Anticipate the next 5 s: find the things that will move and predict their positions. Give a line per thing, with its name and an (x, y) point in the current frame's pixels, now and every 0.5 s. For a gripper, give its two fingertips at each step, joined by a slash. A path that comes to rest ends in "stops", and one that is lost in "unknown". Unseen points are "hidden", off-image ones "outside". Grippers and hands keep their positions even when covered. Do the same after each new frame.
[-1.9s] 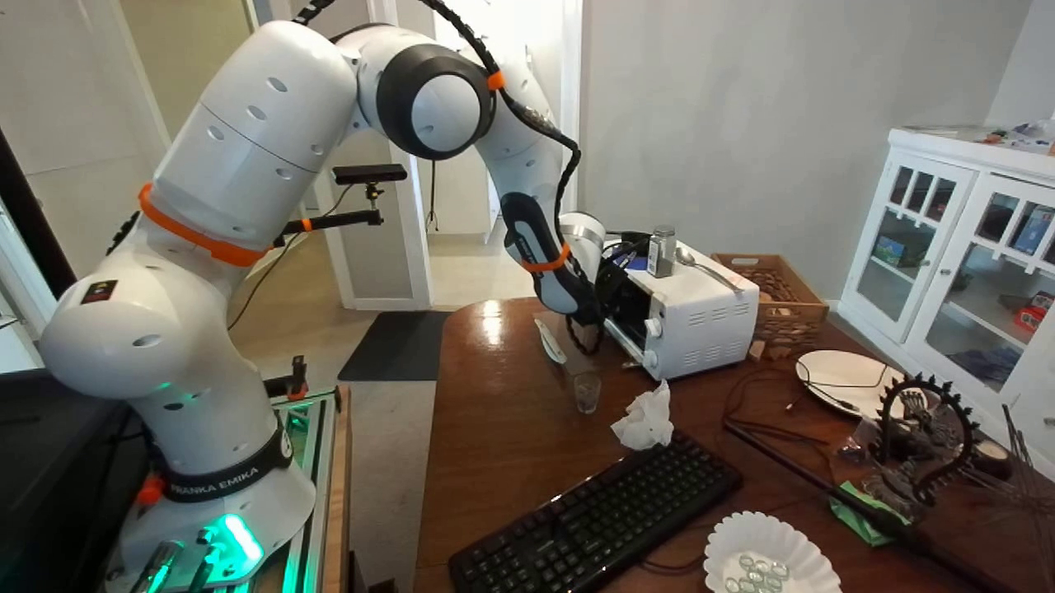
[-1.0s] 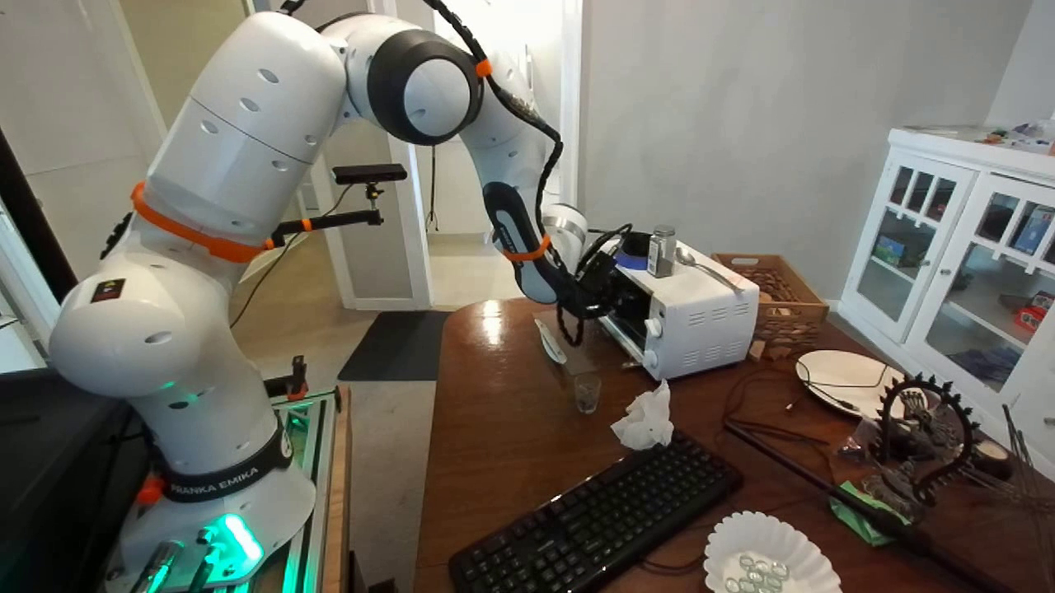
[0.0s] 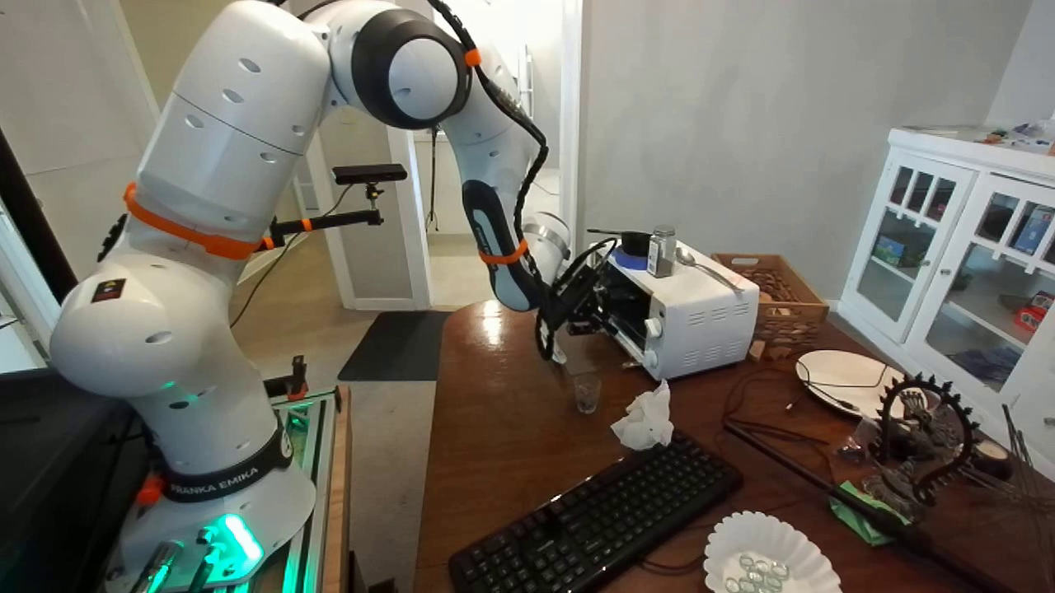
gripper: (615, 330)/(615, 330) (624, 324)/(624, 324) (622, 312)/(622, 312) (612, 292)/(612, 292) (608, 295)/(608, 295) (605, 317)/(605, 317) (599, 315)/(598, 316) (595, 289)/(595, 289) (573, 276)/(573, 276) (569, 285)/(569, 286) (570, 296)/(570, 297)

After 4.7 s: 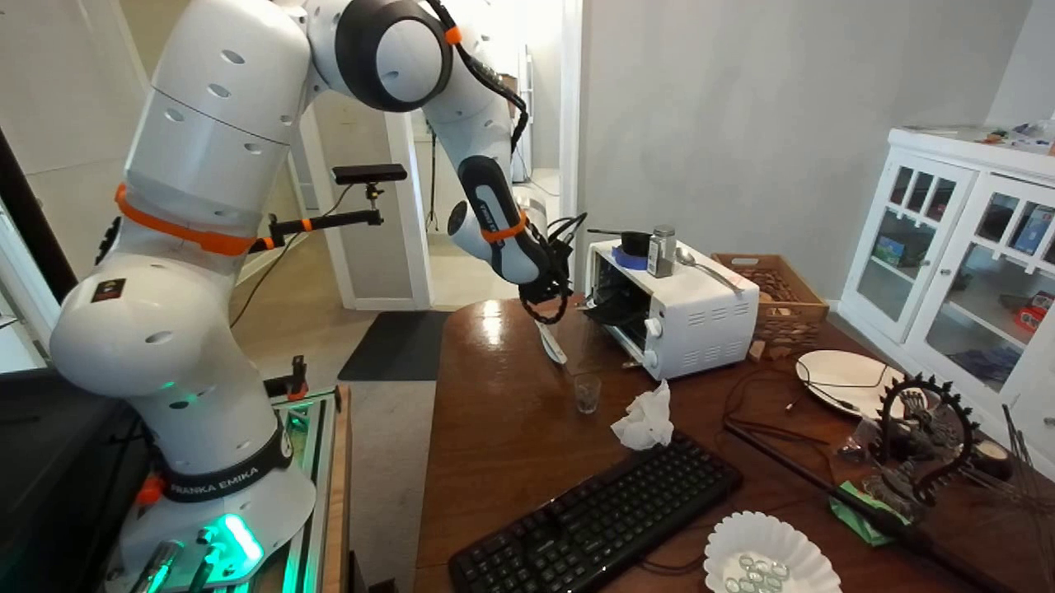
black oven tray: (620, 308) (620, 308) (620, 308) (620, 308) (622, 309) (631, 309) (639, 308) stops
gripper: (569, 292)/(569, 292) (572, 297)/(571, 297) (575, 306)/(575, 307) (582, 312)/(582, 312) (586, 317)/(586, 317) (611, 325)/(610, 325) (629, 322)/(629, 323) (614, 315)/(614, 315) (586, 298)/(586, 298) (579, 305)/(578, 305) (583, 313)/(583, 313)

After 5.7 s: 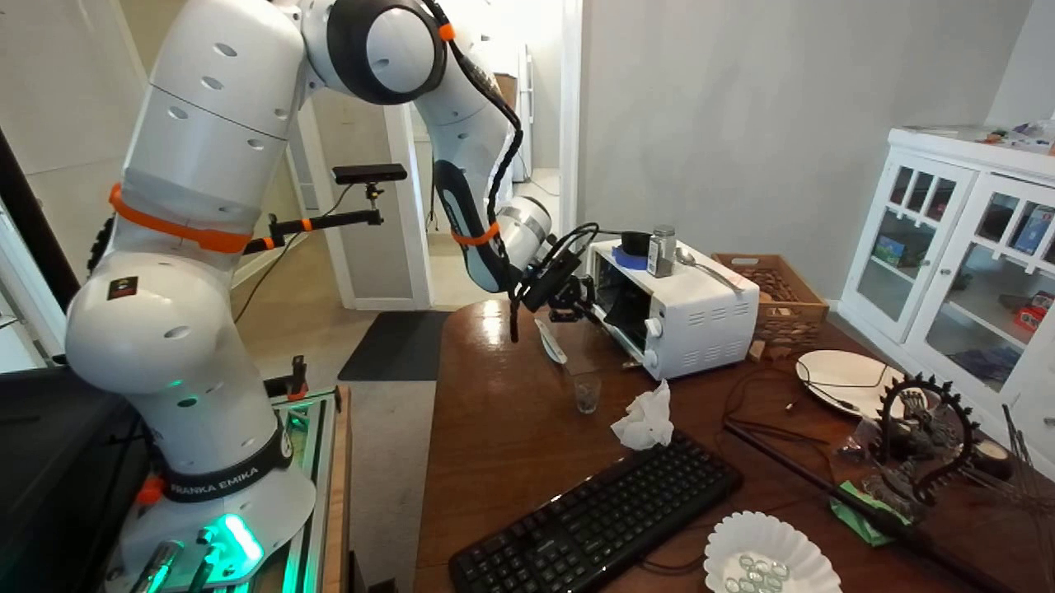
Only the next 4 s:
gripper: (598, 320)/(597, 321) (610, 322)/(610, 323) (606, 321)/(606, 321) (606, 318)/(606, 319) (612, 323)/(612, 323) (626, 327)/(626, 328) (636, 336)/(635, 337) (586, 338)/(585, 338) (548, 337)/(547, 337)

